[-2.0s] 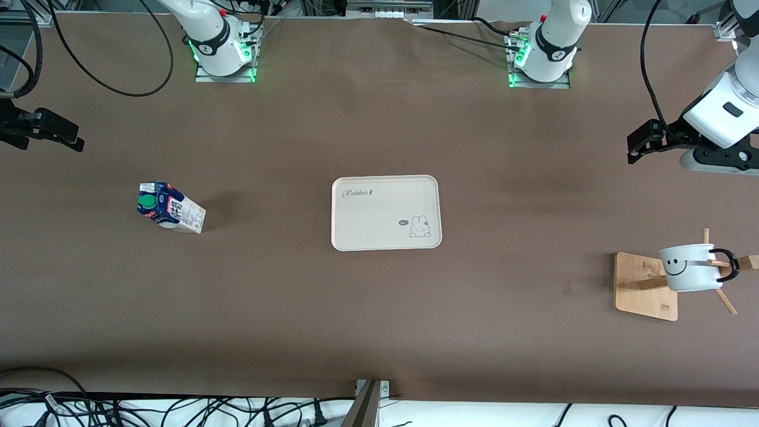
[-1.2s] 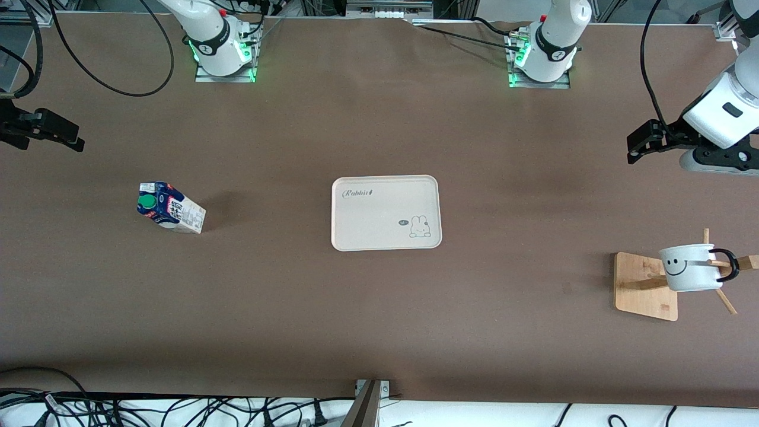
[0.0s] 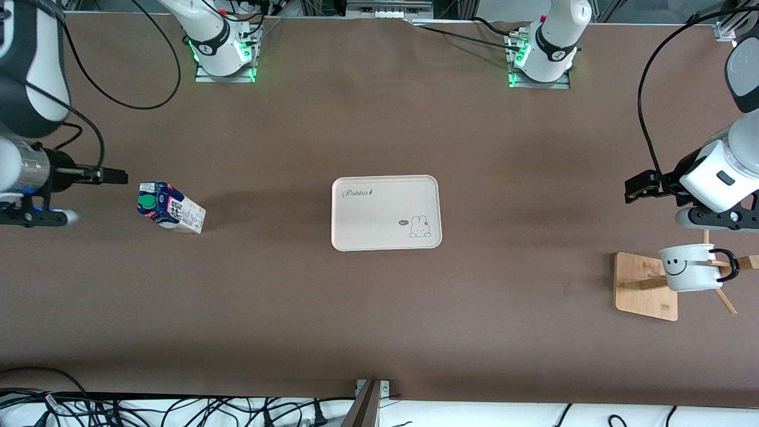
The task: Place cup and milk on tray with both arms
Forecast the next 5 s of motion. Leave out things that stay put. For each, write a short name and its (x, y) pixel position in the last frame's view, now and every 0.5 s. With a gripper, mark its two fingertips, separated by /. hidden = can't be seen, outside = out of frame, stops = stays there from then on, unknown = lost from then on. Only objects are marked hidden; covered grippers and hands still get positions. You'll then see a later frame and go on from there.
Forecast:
blue and white milk carton: (172, 208) (172, 208) (172, 208) (172, 208) (172, 208) (172, 208) (172, 208) (172, 207) (168, 202) (164, 192) (192, 183)
white smiley mug: (694, 267) (694, 267) (694, 267) (694, 267) (694, 268) (694, 271) (694, 274) (684, 263) (665, 258) (639, 241) (636, 210)
robot's left gripper: (628, 199)/(675, 202) (636, 214)/(679, 208) (643, 225)/(678, 212) (651, 243)/(675, 226) (668, 261)/(686, 242) (668, 271)/(674, 263) (668, 270)/(670, 268) (658, 258)/(660, 256) (643, 250)/(646, 249) (611, 227)/(614, 226) (612, 197)/(615, 196)
robot's right gripper: (82, 176)/(124, 178) (109, 197)/(147, 199) (127, 201)/(163, 203) (132, 202)/(166, 204) (128, 203)/(162, 204) (135, 200)/(167, 200) (139, 195)/(171, 196) (145, 194)/(170, 194) (151, 194)/(165, 194) (140, 185)/(155, 185) (175, 173)/(188, 171)

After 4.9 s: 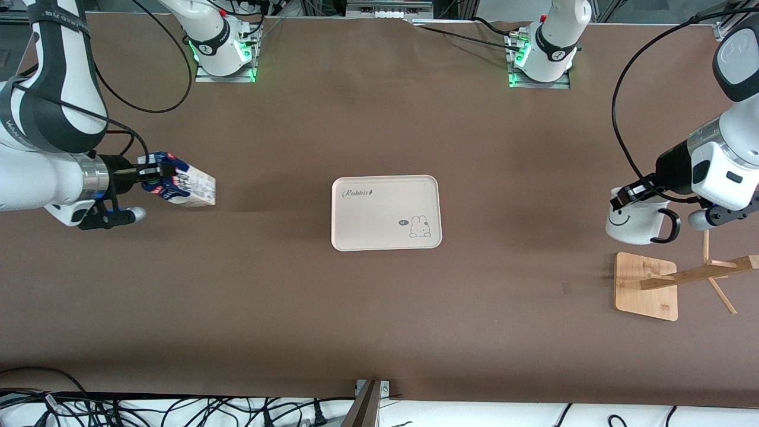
blue and white milk carton: (178, 180) (232, 190) (297, 192) (344, 197) (350, 209) (352, 212) (352, 213) (351, 213) stops
white smiley mug: (638, 218) (629, 189) (624, 174) (622, 166) (623, 169) (621, 168) (621, 168) (621, 168) (583, 175) (536, 183) (487, 187)
robot's left gripper: (614, 205)/(617, 204) (608, 177)/(612, 176) (604, 152)/(608, 151) (606, 152)/(610, 151) (605, 157)/(608, 156) (604, 155)/(608, 154) (604, 155)/(608, 154) (604, 155)/(608, 154) (594, 155)/(597, 154) (523, 169)/(527, 168) (448, 192)/(451, 192)
robot's right gripper: (159, 174)/(174, 171) (212, 183)/(226, 180) (288, 172)/(303, 171) (337, 174)/(351, 175) (340, 191)/(354, 190) (343, 193)/(358, 191) (343, 194)/(358, 192) (335, 193)/(370, 187) (282, 159)/(324, 154) (107, 151)/(156, 151) (85, 166)/(136, 163)

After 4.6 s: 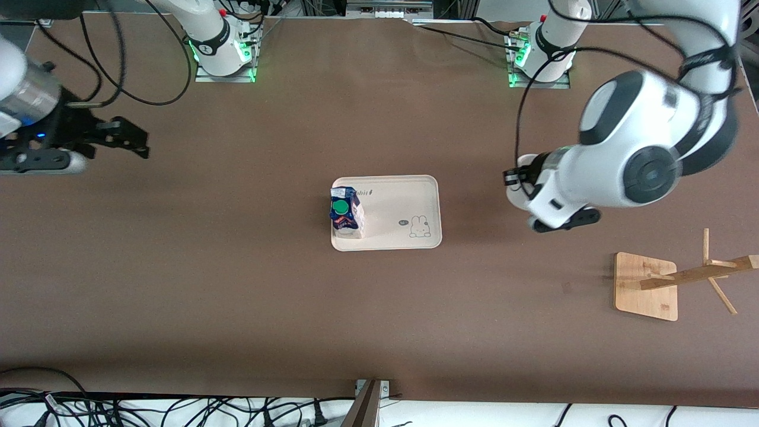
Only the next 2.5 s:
white smiley mug: (530, 184) (481, 188) (431, 192) (415, 195) (423, 196) (423, 196)
robot's left gripper: (513, 173)/(517, 172) (439, 194)/(442, 193) (397, 191)/(400, 190) (396, 189)/(399, 188) (402, 199)/(422, 192) (417, 197)/(451, 185)
robot's right gripper: (92, 154)/(142, 154) (86, 167)/(138, 164) (41, 159)/(95, 161) (56, 163)/(100, 168) (44, 164)/(90, 169) (43, 167)/(90, 168)

